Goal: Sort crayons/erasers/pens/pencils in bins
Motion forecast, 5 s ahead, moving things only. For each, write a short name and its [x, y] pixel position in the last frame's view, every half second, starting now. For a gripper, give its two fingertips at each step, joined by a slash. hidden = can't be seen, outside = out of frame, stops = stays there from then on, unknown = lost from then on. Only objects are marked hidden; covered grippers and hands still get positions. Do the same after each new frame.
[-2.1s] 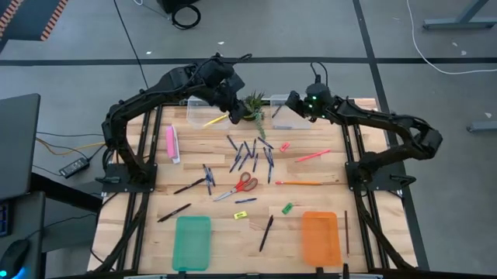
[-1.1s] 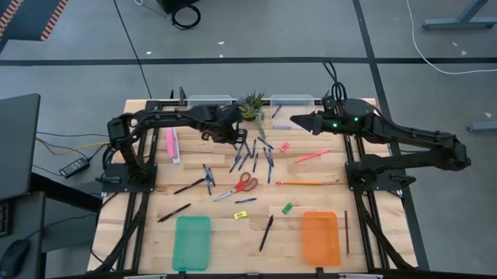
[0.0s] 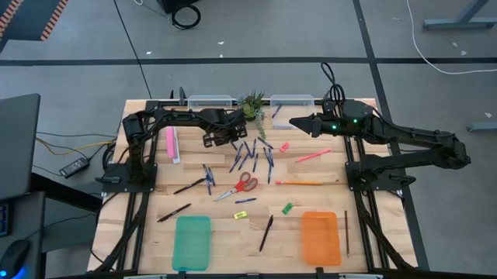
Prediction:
blue crayon: [231, 143] [231, 143] hidden hidden hidden [272, 153] [266, 166] [263, 171] [262, 172] [262, 172] hidden
robot's left gripper: [227, 142]/[233, 140] [230, 146]/[236, 144] [228, 147]/[232, 146] [229, 150]/[231, 150] [241, 145]/[241, 145] [260, 136]/[260, 136] [258, 141]/[258, 141] [242, 117]/[242, 117] [240, 118]/[240, 118] stops
robot's right gripper: [289, 120]/[291, 119] [289, 121]/[291, 120] [289, 122]/[291, 121] [289, 121]/[291, 119] [289, 121]/[292, 120] [285, 125]/[288, 125] [284, 157]/[287, 152] [267, 176]/[267, 168] [262, 178]/[262, 170] stops

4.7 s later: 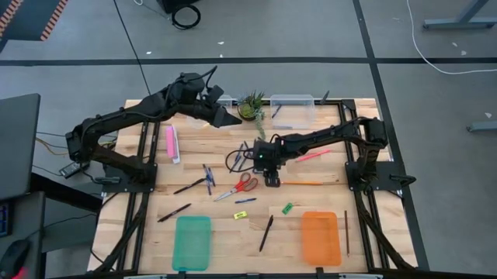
robot's left gripper: [241, 121]/[241, 121] [241, 121]/[241, 122] [241, 121]/[241, 121] [241, 121]/[241, 121] [241, 121]/[241, 121] [241, 120]/[241, 120] [240, 120]/[241, 120] [212, 139]/[216, 140] [195, 166]/[203, 170] [191, 181]/[196, 188] [193, 179]/[197, 187]
robot's right gripper: [263, 176]/[263, 168] [262, 178]/[262, 170] [262, 175]/[262, 172] [261, 167]/[262, 165] [279, 120]/[280, 118] [289, 111]/[290, 109] [288, 112]/[292, 108] [283, 117]/[288, 114] [278, 138]/[281, 133] [277, 152]/[279, 147] [277, 157]/[279, 151]

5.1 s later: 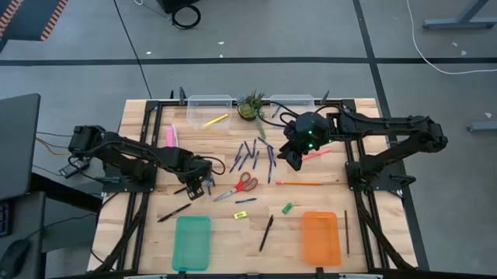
robot's left gripper: [193, 179]/[196, 186] [196, 174]/[200, 184] [194, 177]/[200, 187] [195, 177]/[200, 186] [197, 180]/[197, 181] [200, 179]/[200, 179] [205, 172]/[205, 173] [205, 172]/[209, 176] [204, 179]/[208, 186] [199, 178]/[205, 188] [196, 182]/[202, 191]
robot's right gripper: [277, 157]/[279, 151] [278, 158]/[281, 152] [281, 163]/[283, 157] [282, 166]/[283, 160] [279, 155]/[281, 149] [275, 141]/[278, 135] [275, 144]/[277, 139] [276, 149]/[278, 143] [278, 150]/[279, 144] [279, 149]/[281, 143] [279, 146]/[281, 140]

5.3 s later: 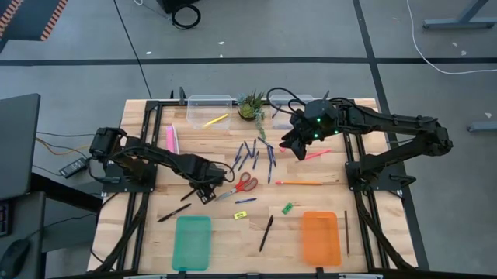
black pen: [194, 190] [194, 190] [194, 190] [192, 184] [198, 190] [201, 177] [201, 132] [203, 111] [209, 108] [215, 115] [214, 115]
robot's left gripper: [199, 181]/[205, 190] [201, 183]/[206, 191] [203, 183]/[204, 185] [200, 178]/[202, 179] [206, 178]/[207, 179] [208, 168]/[210, 169] [209, 117]/[210, 119] [212, 105]/[212, 107] [216, 103]/[217, 105] [212, 102]/[217, 110] [205, 119]/[210, 125]
robot's right gripper: [279, 145]/[281, 139] [279, 145]/[281, 139] [279, 144]/[282, 138] [276, 144]/[279, 139] [279, 162]/[280, 158] [284, 185]/[284, 179] [279, 169]/[281, 162] [280, 122]/[286, 118] [282, 116]/[288, 113] [280, 121]/[285, 118] [276, 142]/[280, 138]

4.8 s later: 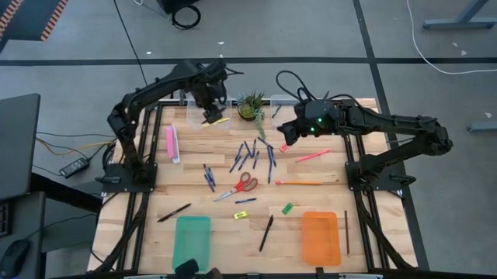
robot's left gripper: [208, 109]/[213, 117] [194, 144]/[199, 150] [174, 185]/[179, 191] [163, 211]/[167, 217] [161, 215]/[165, 221] [163, 212]/[167, 218] [166, 212]/[170, 219] [167, 212]/[170, 219] [165, 211]/[169, 219] stops
robot's right gripper: [277, 129]/[282, 126] [277, 156]/[280, 150] [278, 168]/[280, 161] [279, 168]/[280, 162] [279, 169]/[280, 161] [279, 167]/[280, 160] [278, 164]/[280, 157] stops

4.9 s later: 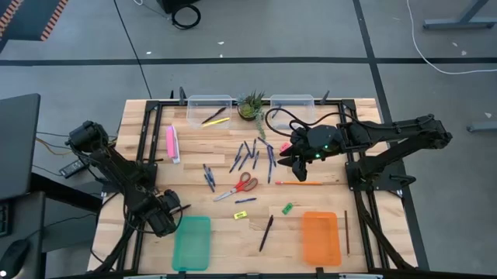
black pen: [174, 212] [174, 212] [174, 208] [191, 191] [202, 191] [213, 191] [224, 191] stops
robot's left gripper: [163, 209]/[168, 219] [162, 208]/[166, 216] [167, 207]/[167, 209] [191, 184]/[191, 184] [208, 145]/[209, 147] [223, 165]/[225, 169] [225, 180]/[228, 185] [223, 181]/[226, 186] [224, 180]/[226, 186] [222, 181]/[226, 189] [222, 181]/[226, 191]
robot's right gripper: [278, 162]/[280, 155] [280, 164]/[282, 157] [280, 166]/[283, 160] [278, 155]/[283, 153] [279, 152]/[284, 148] [279, 142]/[283, 136] [282, 143]/[285, 136] [284, 141]/[288, 134] [287, 140]/[292, 135] stops

